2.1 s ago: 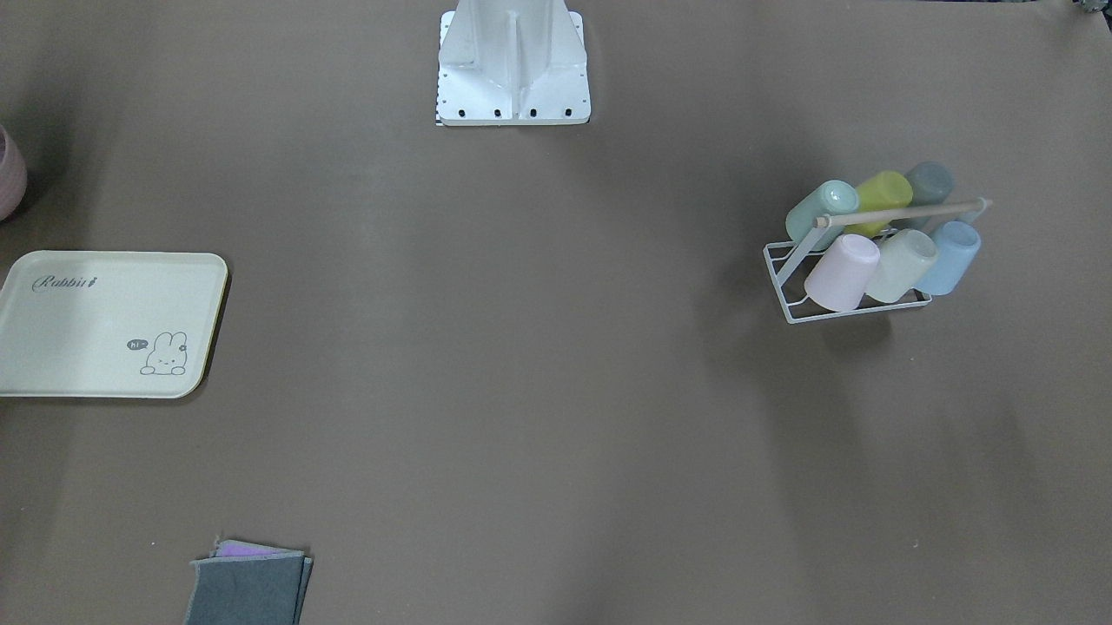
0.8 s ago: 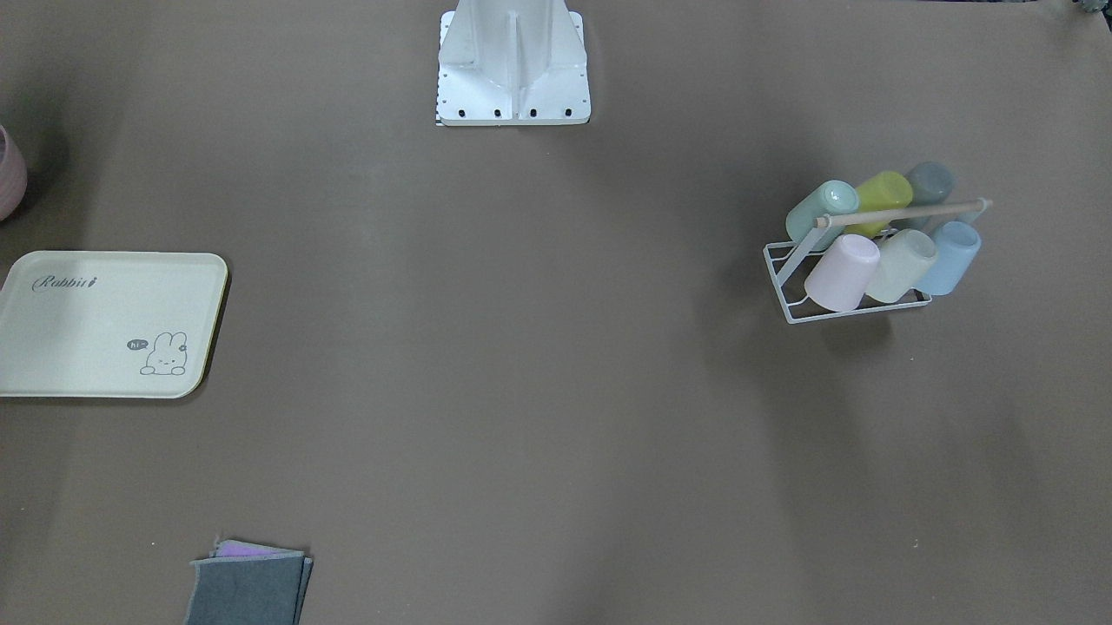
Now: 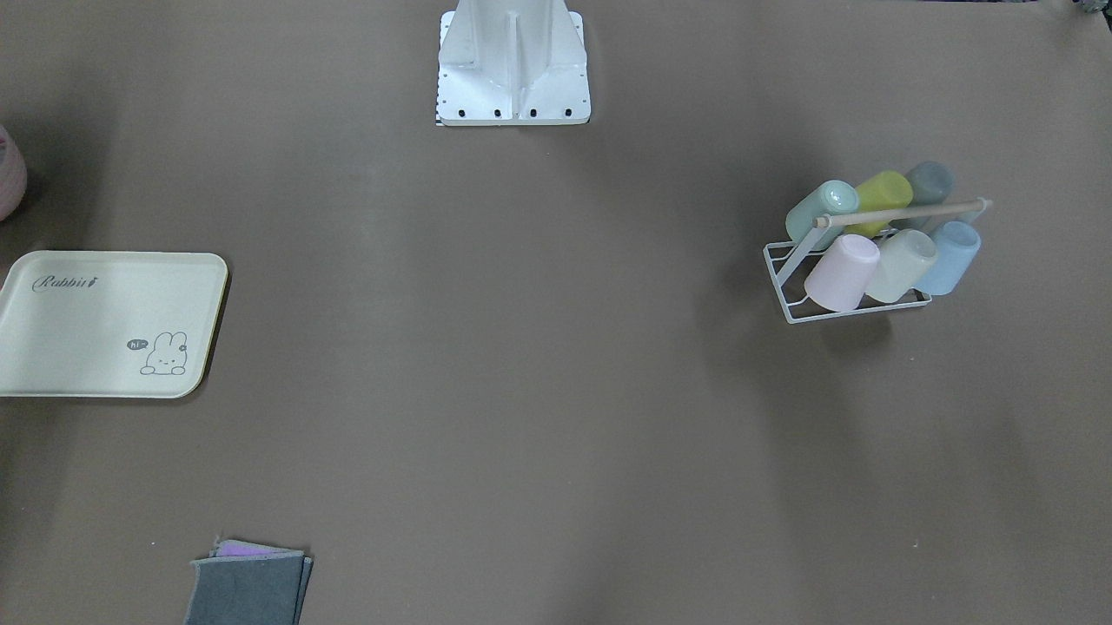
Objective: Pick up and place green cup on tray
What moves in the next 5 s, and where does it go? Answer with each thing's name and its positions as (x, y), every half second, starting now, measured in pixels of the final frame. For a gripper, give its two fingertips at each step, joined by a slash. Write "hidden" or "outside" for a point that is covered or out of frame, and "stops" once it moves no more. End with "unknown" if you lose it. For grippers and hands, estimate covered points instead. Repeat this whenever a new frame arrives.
robot's left gripper: outside outside (1098, 158)/(1028, 155) (978, 124)/(899, 104) (891, 141)/(827, 113) (838, 144)/(803, 123) (827, 147)/(830, 136) (804, 169)/(838, 157) (780, 195)/(823, 181) (787, 204)/(835, 190) (796, 214)/(847, 199)
robot's right gripper: outside outside outside outside (3, 296)/outside (1, 283)/outside (18, 280)/outside (29, 278)/outside (22, 275)/outside stops

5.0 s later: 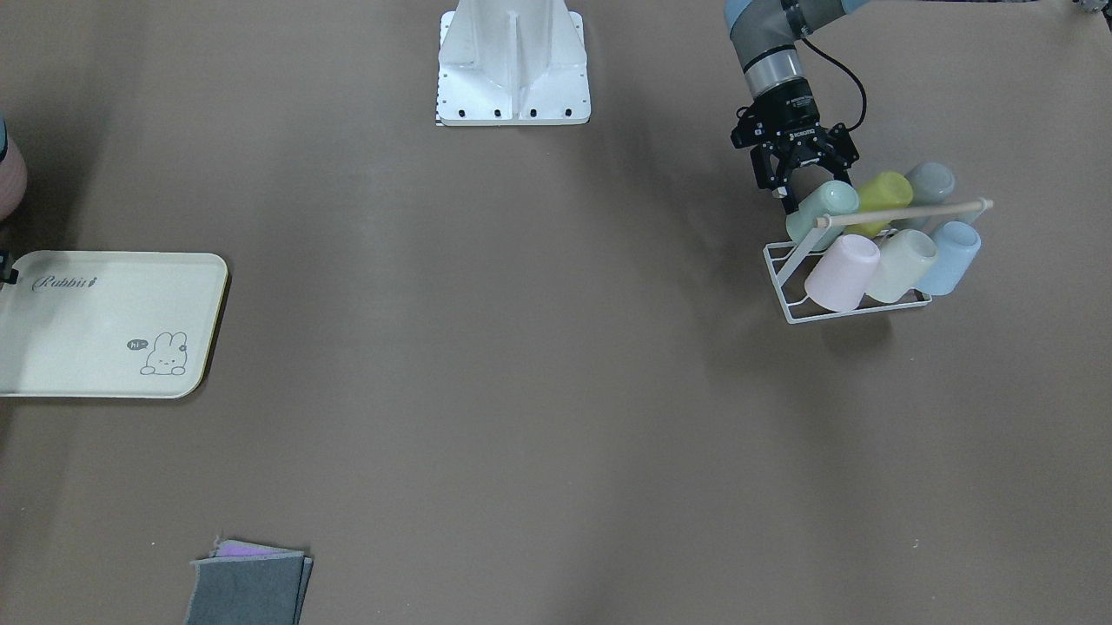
green cup: (822, 212) (822, 212) (823, 211) (824, 208) (826, 206) (837, 198) (855, 185) (863, 172) (866, 158) (846, 168) (772, 239)
white rabbit tray: (108, 325) (107, 324) (108, 323) (116, 325) (124, 326) (124, 327) (118, 329) (178, 333) (279, 339) (389, 333) (486, 312)
robot's left gripper: (796, 214)/(847, 199) (805, 222)/(856, 206) (790, 231)/(839, 215) (793, 234)/(838, 220) (804, 232)/(843, 221) (819, 225)/(858, 214) (835, 211)/(875, 200) (855, 188)/(895, 178) (857, 167)/(888, 171) (830, 180)/(841, 194) (762, 271)/(760, 276)
robot's right gripper: (15, 272)/(2, 271) (14, 271)/(1, 270) (12, 271)/(3, 270) (10, 271)/(6, 271) (28, 269)/(24, 269) (31, 263)/(28, 263) (10, 261)/(8, 261) (20, 267)/(17, 267) (131, 287)/(128, 287) (287, 274)/(284, 274) (405, 256)/(402, 257)

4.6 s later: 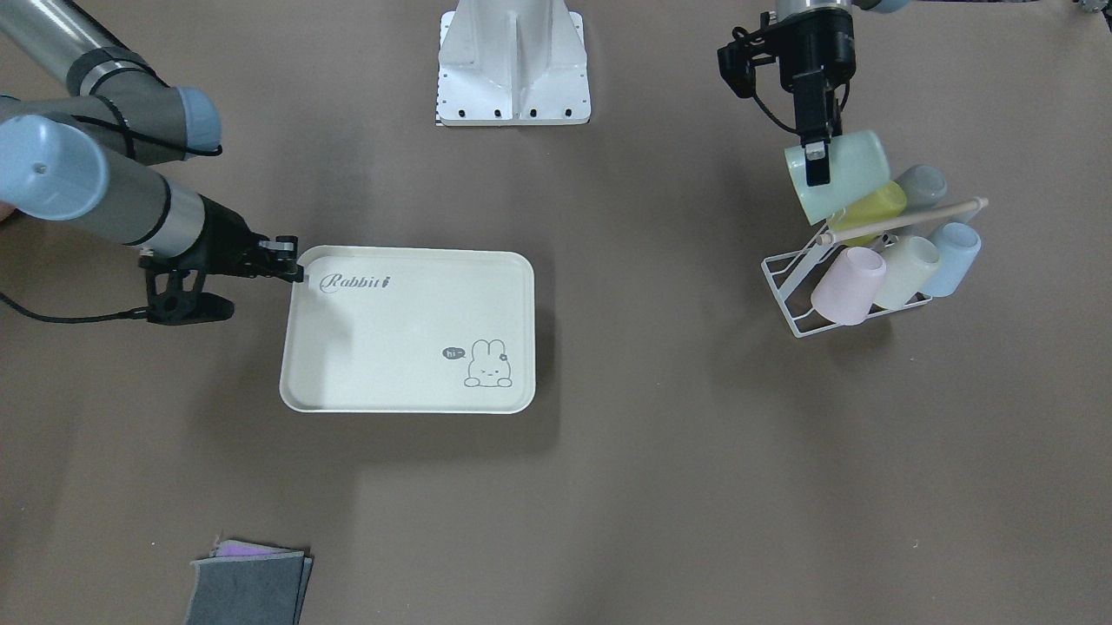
green cup: (837, 175) (760, 250) (684, 263) (610, 236) (561, 225) (525, 222) (540, 255) (547, 279) (550, 299) (552, 316) (547, 316)
white rabbit tray: (408, 330) (501, 309) (546, 306) (560, 315) stops
robot's left gripper: (819, 191)/(829, 204) (753, 283)/(747, 286) (665, 290)/(643, 276) (599, 262)/(577, 239) (538, 234)/(514, 201) (531, 253)/(505, 213) (547, 284)/(520, 244) (558, 308)/(530, 270) (551, 323)/(522, 286) (562, 340)/(532, 306) (555, 343)/(525, 310)
robot's right gripper: (306, 271)/(303, 272) (417, 253)/(414, 253) (459, 255)/(456, 255) (475, 265)/(455, 268) (417, 292)/(364, 295) (325, 317)/(265, 325) (210, 288)/(148, 302) (84, 280)/(18, 293) outside outside outside

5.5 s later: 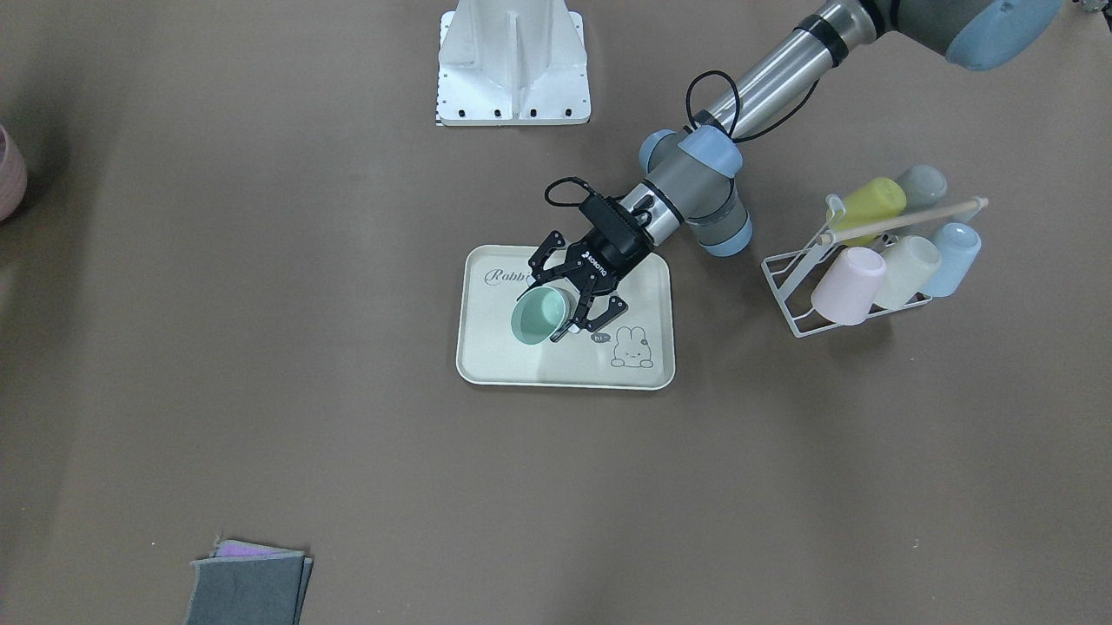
robot's left gripper: (551, 338)/(521, 304) (552, 333)/(523, 300) (555, 333)/(523, 296) (558, 333)/(523, 293) (558, 334)/(524, 295) (558, 334)/(526, 297) (566, 334)/(526, 289) (549, 312)/(509, 263) (555, 318)/(496, 265) (790, 427)/(689, 393) outside/(1055, 383)

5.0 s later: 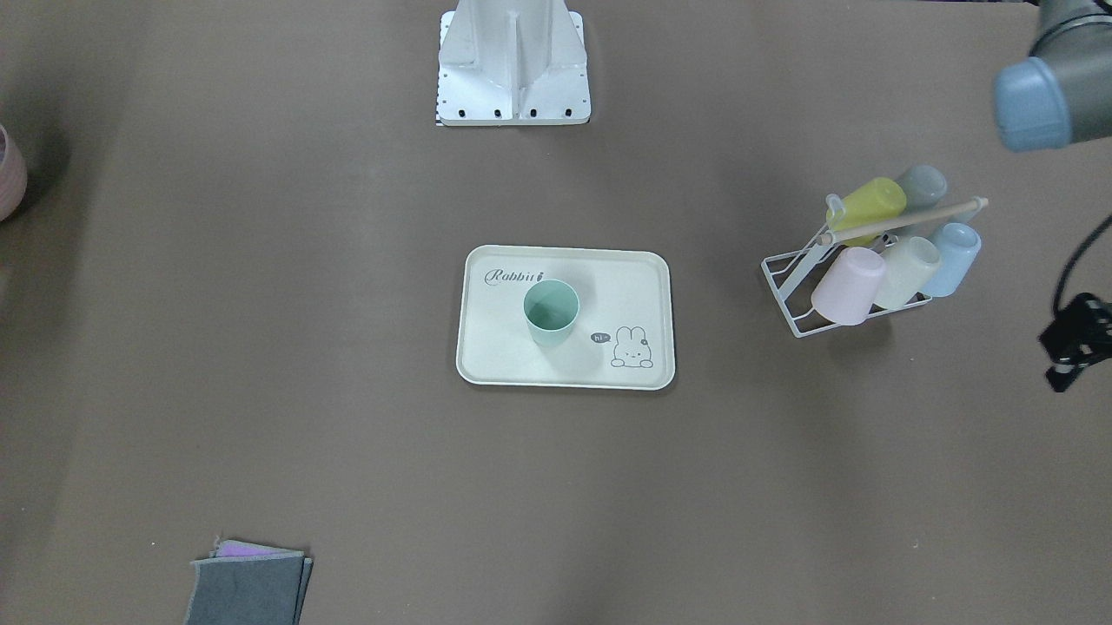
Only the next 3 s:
robot's left gripper: outside/(1052, 384) outside outside outside stops

